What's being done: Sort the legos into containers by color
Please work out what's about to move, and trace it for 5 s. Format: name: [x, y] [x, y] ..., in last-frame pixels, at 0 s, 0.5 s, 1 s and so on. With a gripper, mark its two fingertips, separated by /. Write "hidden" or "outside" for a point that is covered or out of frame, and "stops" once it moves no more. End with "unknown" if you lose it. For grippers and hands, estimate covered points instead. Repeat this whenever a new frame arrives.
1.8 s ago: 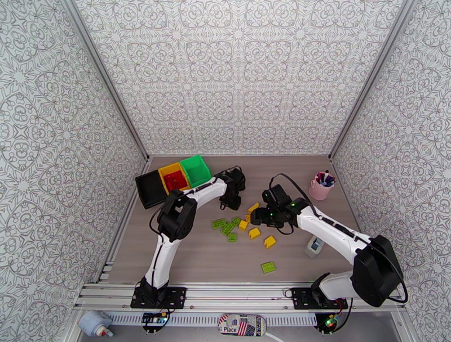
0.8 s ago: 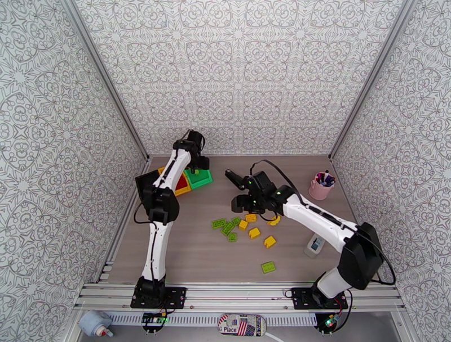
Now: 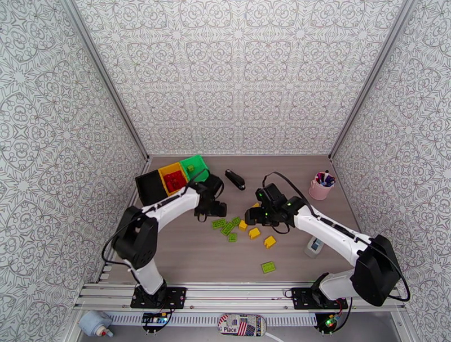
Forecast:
long green lego: [219, 224] hidden hidden hidden [221, 222] [218, 212] hidden hidden hidden [199, 172] [199, 172]
left gripper: [215, 215]/[224, 215] [217, 221]/[226, 217] [220, 227]/[228, 220] [220, 224]/[227, 220] [220, 222]/[226, 219] [216, 213]/[222, 210] [200, 189]/[206, 186] [192, 176]/[200, 174] [209, 200]/[217, 198] [233, 239]/[242, 238] [261, 272]/[270, 266]
right gripper: [247, 216]/[247, 222] [248, 217]/[248, 223] [249, 217]/[249, 224] [249, 218]/[249, 224] [250, 218]/[250, 224] [239, 216]/[239, 222] [225, 204]/[225, 211] [229, 202]/[229, 208] [245, 215]/[245, 221] [262, 231]/[262, 237] [282, 224]/[280, 231]

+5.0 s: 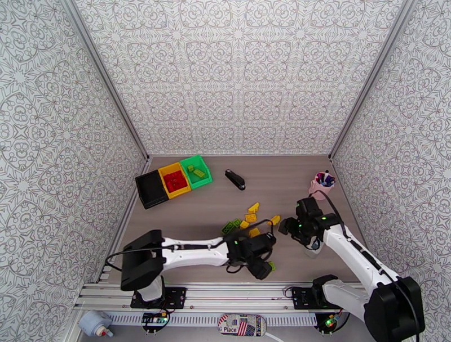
rectangular green lego: [268, 267] hidden hidden hidden hidden hidden [200, 173] stops
long green lego: [228, 228] [228, 228] [228, 228] [228, 228] [228, 228] [228, 228] [228, 228] hidden hidden hidden [211, 217]
left gripper: [261, 272]/[270, 266] [262, 271]/[270, 266] [264, 271]/[270, 267] [233, 229]/[238, 226] [201, 187]/[207, 185] [193, 172]/[200, 170] [206, 192]/[215, 191] [220, 222]/[229, 224] [220, 225]/[228, 228] [215, 220]/[222, 222] [209, 215]/[215, 216]
right gripper: [282, 224]/[280, 231] [285, 220]/[284, 227] [289, 216]/[287, 222] [268, 215]/[267, 221] [247, 214]/[246, 220] [239, 213]/[239, 220] [241, 214]/[241, 221] [247, 221]/[247, 228] [245, 224]/[245, 230] [237, 221]/[237, 228] [229, 219]/[229, 225]

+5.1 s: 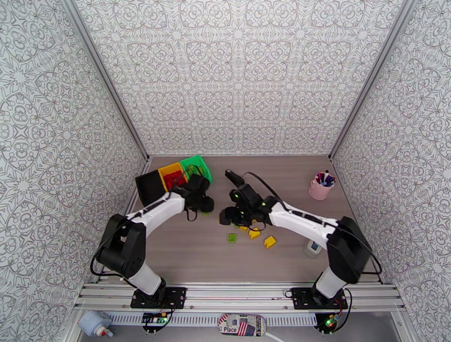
long green lego: [206, 210] [200, 189] [195, 172] [196, 170] [196, 170] [196, 170] [196, 170] [196, 170] [196, 170] hidden [195, 168]
square green lego: [232, 238] [232, 238] [232, 238] [232, 238] hidden hidden hidden hidden hidden hidden [201, 171]
left gripper: [204, 209]/[209, 210] [197, 187]/[205, 188] [197, 178]/[206, 178] [219, 218]/[228, 218] [225, 230]/[234, 231] [228, 235]/[236, 236] [223, 228]/[230, 229] [207, 202]/[214, 203] [191, 177]/[197, 176] [195, 173]/[204, 172] [217, 196]/[226, 197]
right gripper: [221, 215]/[221, 222] [226, 211]/[226, 217] [233, 209]/[233, 215] [247, 215]/[247, 222] [252, 219]/[252, 225] [254, 221]/[254, 228] [249, 220]/[249, 226] [235, 211]/[235, 217] [221, 202]/[221, 208] [231, 203]/[231, 210] [242, 211]/[242, 217]

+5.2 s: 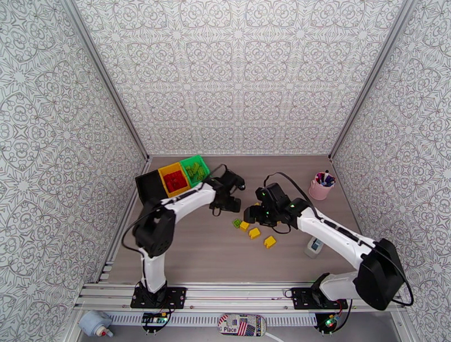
small green lego: [237, 223] [237, 223] [235, 225] [230, 224] [219, 208] [198, 174] [195, 171] [196, 176] stops
left gripper: [228, 209]/[237, 210] [232, 216]/[241, 218] [232, 222]/[240, 224] [227, 222]/[234, 223] [216, 206]/[223, 206] [194, 169]/[202, 167] [203, 181]/[212, 179] [220, 204]/[229, 204] [236, 225]/[245, 225] [240, 231]/[249, 232] [237, 230]/[245, 232]
right gripper: [246, 214]/[246, 220] [252, 215]/[252, 222] [252, 216]/[252, 222] [248, 218]/[248, 225] [235, 216]/[235, 223] [235, 204]/[235, 210] [244, 205]/[244, 211] [256, 209]/[255, 216] [260, 218]/[260, 224] stops

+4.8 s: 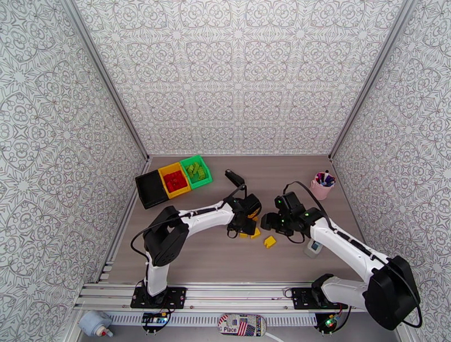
square yellow lego: [243, 232] [235, 230] [219, 223] [171, 201] [152, 192] hidden hidden [144, 186] stops
sloped yellow lego: [254, 208] [254, 208] [254, 208] hidden hidden [254, 208] [254, 208] [254, 208] hidden [249, 208] [200, 189]
left gripper: [240, 232]/[249, 233] [232, 229]/[240, 230] [216, 222]/[223, 222] [167, 200]/[174, 197] [145, 187]/[152, 182] [164, 183]/[172, 178] [208, 195]/[216, 194] [247, 208]/[256, 211] [250, 209]/[257, 212] [247, 207]/[253, 210] [197, 188]/[204, 188]
right gripper: [264, 220]/[263, 227] [260, 220]/[259, 226] [249, 218]/[248, 224] [213, 212]/[213, 218] [227, 209]/[227, 216] [253, 211]/[253, 218] [268, 214]/[267, 221] [272, 216]/[271, 223] [274, 218]/[273, 224] [272, 217]/[271, 223] [230, 207]/[230, 213]

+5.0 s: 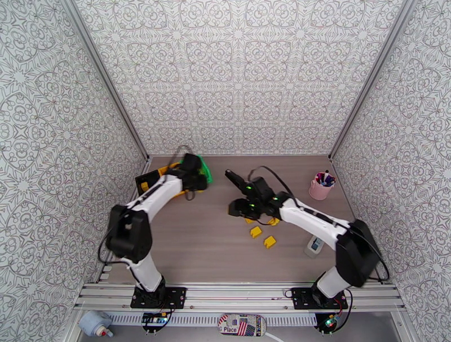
sloped yellow lego: [199, 189] [182, 188] [164, 188] [153, 187] [153, 187] [153, 187] [153, 187] [153, 187] hidden hidden [153, 189]
rectangular yellow lego: [251, 218] [251, 218] [251, 218] [251, 218] [251, 218] hidden hidden hidden hidden [155, 191] [148, 185]
left gripper: [197, 188]/[204, 188] [184, 184]/[191, 183] [171, 181]/[179, 178] [187, 188]/[195, 186] [227, 205]/[236, 207] [238, 212]/[247, 215] [247, 218]/[254, 221] [244, 216]/[251, 218] [188, 203]/[195, 201] [150, 189]/[157, 185] [154, 181]/[163, 177]
right gripper: [230, 207]/[230, 213] [237, 207]/[237, 214] [245, 207]/[244, 214] [258, 208]/[257, 215] [272, 211]/[271, 217] [274, 215]/[272, 221] [275, 217]/[273, 224] [271, 216]/[269, 222] [240, 209]/[239, 216] [223, 206]/[223, 213] [238, 207]/[238, 214]

